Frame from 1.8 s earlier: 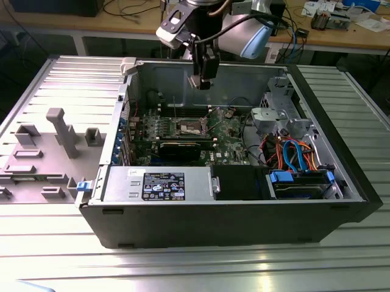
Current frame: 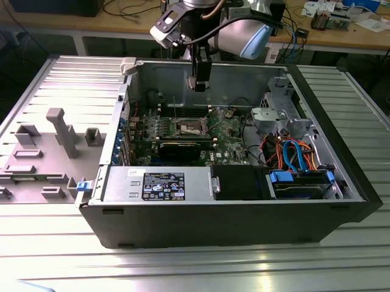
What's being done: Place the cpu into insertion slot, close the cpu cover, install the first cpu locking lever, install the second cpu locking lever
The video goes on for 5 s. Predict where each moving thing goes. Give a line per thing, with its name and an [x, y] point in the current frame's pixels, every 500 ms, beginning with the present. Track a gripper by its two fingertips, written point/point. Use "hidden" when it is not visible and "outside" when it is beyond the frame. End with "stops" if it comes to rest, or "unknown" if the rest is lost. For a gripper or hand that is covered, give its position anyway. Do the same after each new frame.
gripper: [199, 91]/[197, 79] [199, 91]/[197, 79] [199, 91]/[197, 79] [199, 91]/[197, 79] [199, 91]/[197, 79] [199, 91]/[197, 79] [198, 92]/[198, 80] [198, 92]/[198, 80] [197, 92]/[197, 80] [195, 95]/[196, 84] [196, 98]/[195, 86]

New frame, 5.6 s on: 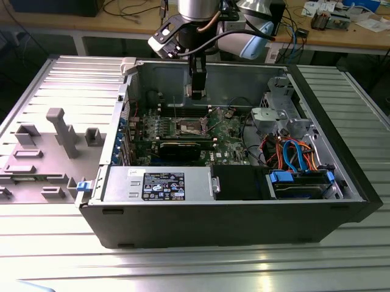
silver cpu chip: [195, 92] [195, 92] [195, 92] [195, 95] [194, 96] [194, 96] [194, 97] [194, 98] [194, 99] stops
gripper: [196, 98]/[194, 87] [196, 98]/[194, 87] [196, 98]/[194, 87] [196, 99]/[194, 87] [196, 103]/[194, 91] [196, 103]/[194, 91] [195, 103]/[194, 91] [195, 103]/[194, 91] [195, 103]/[194, 91] [195, 104]/[194, 92] [195, 107]/[194, 96]

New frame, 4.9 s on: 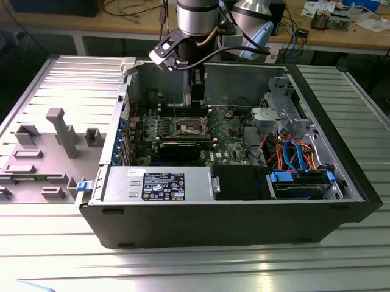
silver cpu chip: [194, 100] [194, 103] [193, 105] [193, 105] [193, 105] [193, 105] [193, 109] [193, 112] stops
gripper: [195, 107]/[194, 95] [195, 110]/[193, 98] [194, 112]/[193, 100] [194, 112]/[193, 100] [194, 112]/[194, 101] [194, 112]/[194, 101] [194, 114]/[193, 103] [194, 118]/[192, 107] stops

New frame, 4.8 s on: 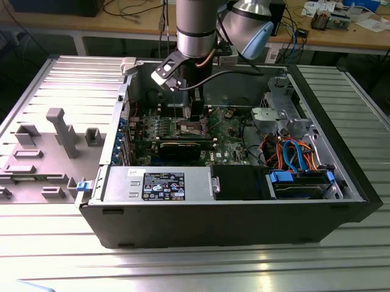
silver cpu chip: [193, 113] [193, 114] [192, 115] [192, 116] [192, 117] [191, 119] [191, 119] [191, 120] [191, 121] stops
gripper: [194, 120]/[192, 108] [194, 120]/[192, 108] [193, 122]/[192, 110] [193, 122]/[192, 110] [193, 124]/[191, 112] [192, 125]/[191, 114] [192, 126]/[191, 114] [192, 126]/[191, 114] [192, 126]/[191, 114] [191, 128]/[190, 116] [191, 130]/[190, 119]

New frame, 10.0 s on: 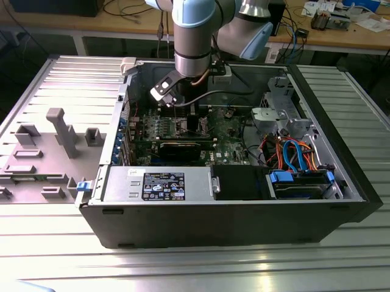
gripper: [191, 133]/[190, 118] [191, 134]/[190, 120] [191, 132]/[190, 118] [192, 128]/[191, 114] [191, 124]/[191, 119] [191, 122]/[191, 122] [191, 122]/[191, 121] [191, 121]/[191, 121] [191, 120]/[191, 120] [192, 115]/[192, 115] [192, 111]/[192, 111]

